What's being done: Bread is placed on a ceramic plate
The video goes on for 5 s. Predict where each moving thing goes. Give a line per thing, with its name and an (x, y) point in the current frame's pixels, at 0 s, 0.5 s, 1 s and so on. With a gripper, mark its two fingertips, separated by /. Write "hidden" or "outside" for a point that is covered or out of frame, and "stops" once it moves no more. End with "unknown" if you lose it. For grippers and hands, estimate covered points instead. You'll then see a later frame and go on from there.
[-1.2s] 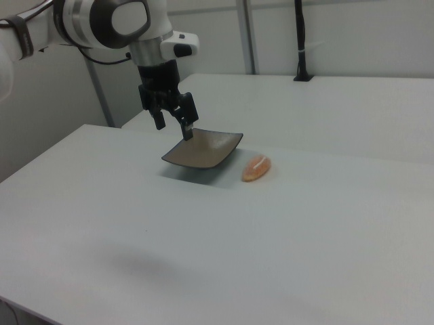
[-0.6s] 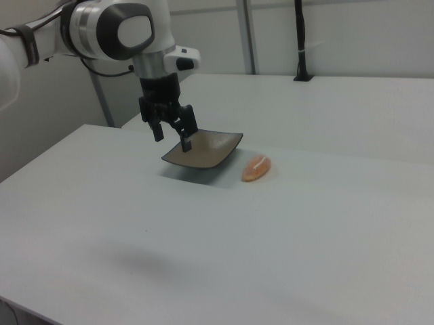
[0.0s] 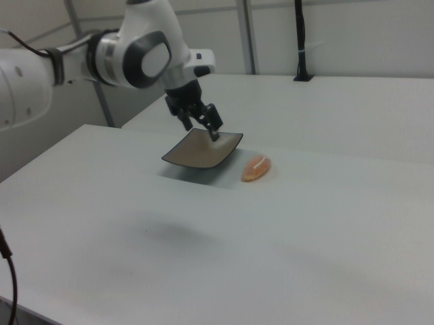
small bread roll: (257, 168) (257, 168) (257, 168) (257, 168) (256, 167) (257, 167) (249, 156) (235, 137) (222, 127) (215, 140) (208, 152)
gripper: (215, 139)/(191, 129) (249, 148)/(227, 139) (267, 164)/(247, 154) (269, 168)/(251, 157) (269, 170)/(251, 159) (262, 167)/(253, 162) (262, 165)/(257, 162) (257, 133)/(251, 130) (220, 123)/(214, 120) (213, 137)/(205, 134) (215, 146)/(200, 140)

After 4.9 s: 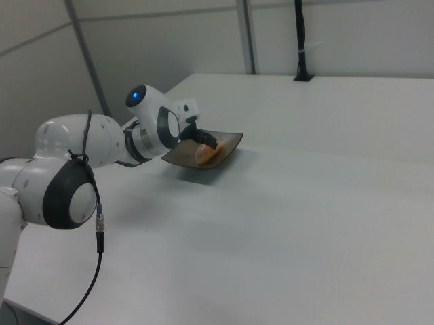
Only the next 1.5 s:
gripper: (215, 146)/(200, 140) (220, 128)/(200, 121) (218, 127)/(198, 121) (189, 149)/(166, 146)

